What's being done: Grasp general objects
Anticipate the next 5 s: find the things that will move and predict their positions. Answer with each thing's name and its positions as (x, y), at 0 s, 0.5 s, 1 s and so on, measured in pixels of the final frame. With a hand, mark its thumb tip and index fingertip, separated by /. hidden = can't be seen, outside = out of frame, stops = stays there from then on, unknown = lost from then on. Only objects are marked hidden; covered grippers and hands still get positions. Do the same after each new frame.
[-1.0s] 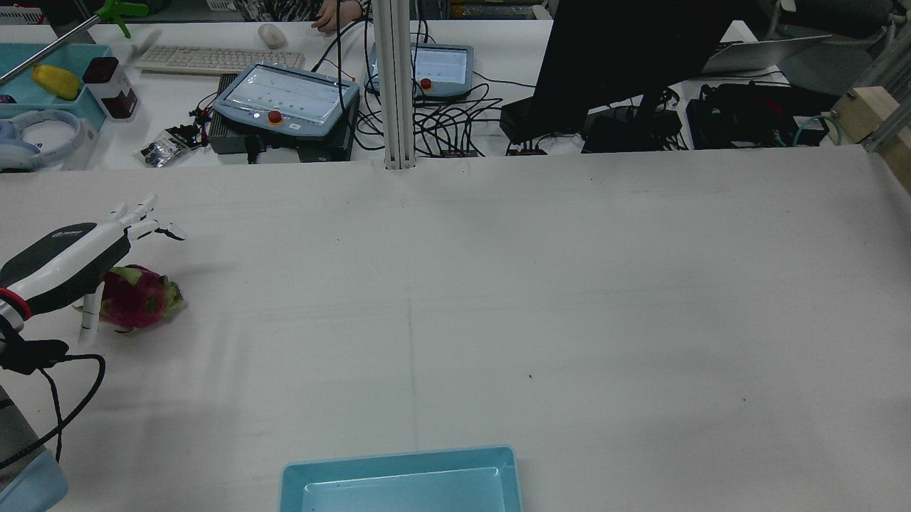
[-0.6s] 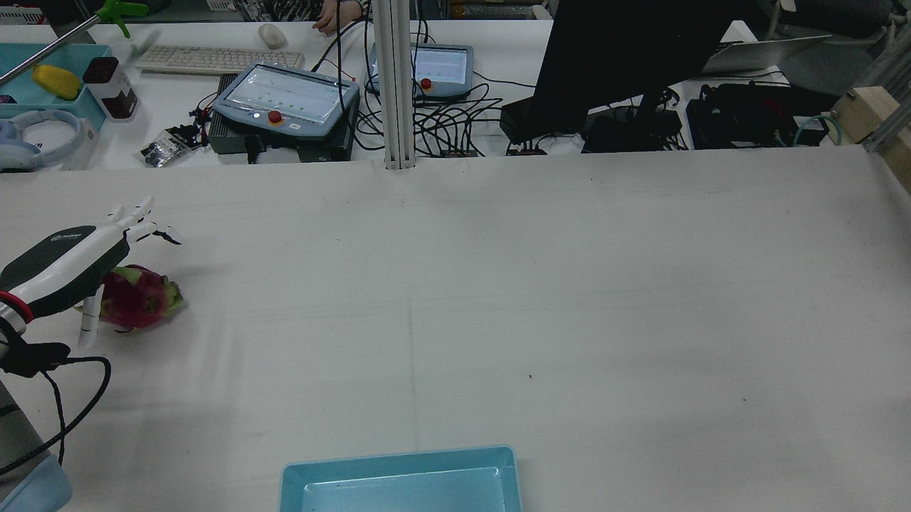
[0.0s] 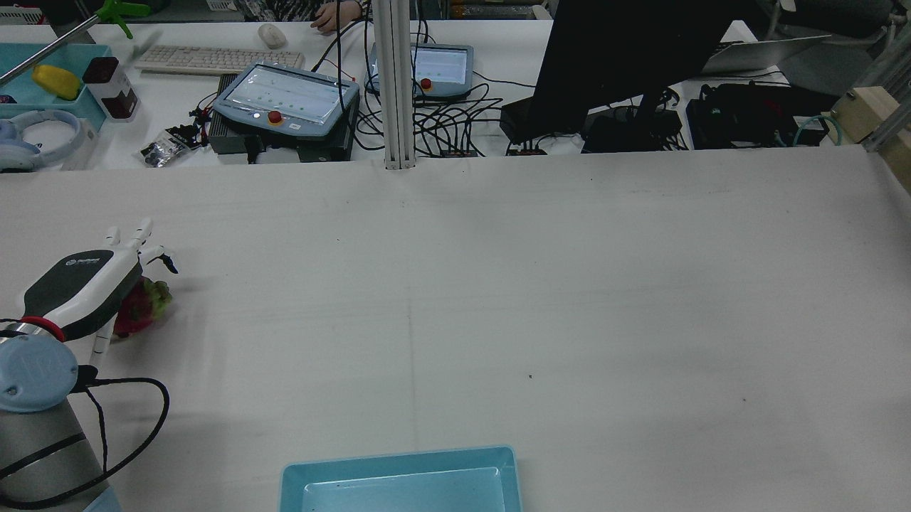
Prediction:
dragon fruit: (130, 304) (123, 304) (131, 304) (130, 304) (130, 304) (130, 304) (130, 304) (128, 304) (123, 303) (115, 302) (151, 222)
five-fingered robot hand: (94, 367)/(177, 273) (98, 365)/(176, 272) (98, 357)/(171, 273) (97, 355)/(166, 277) (97, 354)/(165, 277) (95, 354)/(165, 278) (94, 354)/(163, 279) (92, 353)/(151, 279) (86, 349)/(143, 278) (79, 343)/(135, 276) (107, 272)/(168, 190)

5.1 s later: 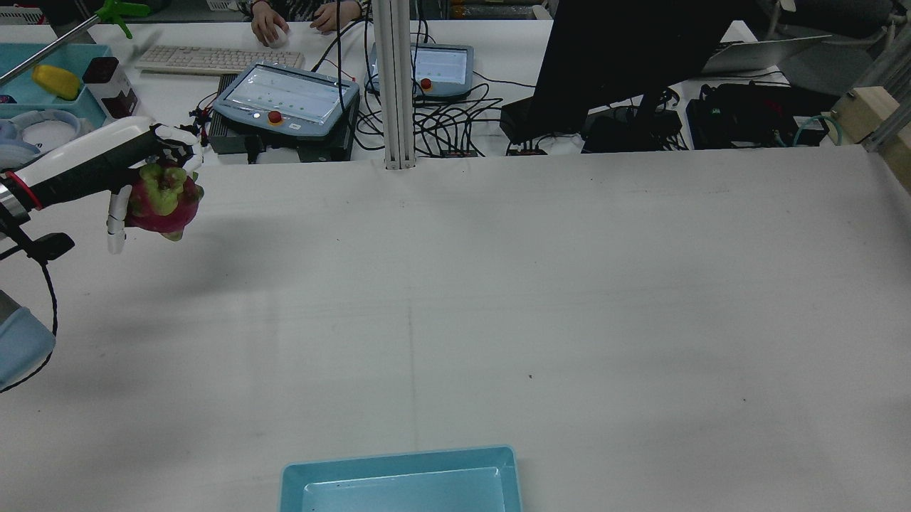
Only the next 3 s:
dragon fruit: (162, 199) (233, 246) (344, 437) (372, 497) (371, 505) (381, 509) hidden
five-fingered robot hand: (115, 252)/(178, 165) (170, 303)/(247, 215) (267, 467)/(364, 430) (299, 511)/(400, 496) (305, 511)/(406, 505) (310, 511)/(434, 509) (206, 367)/(319, 280)

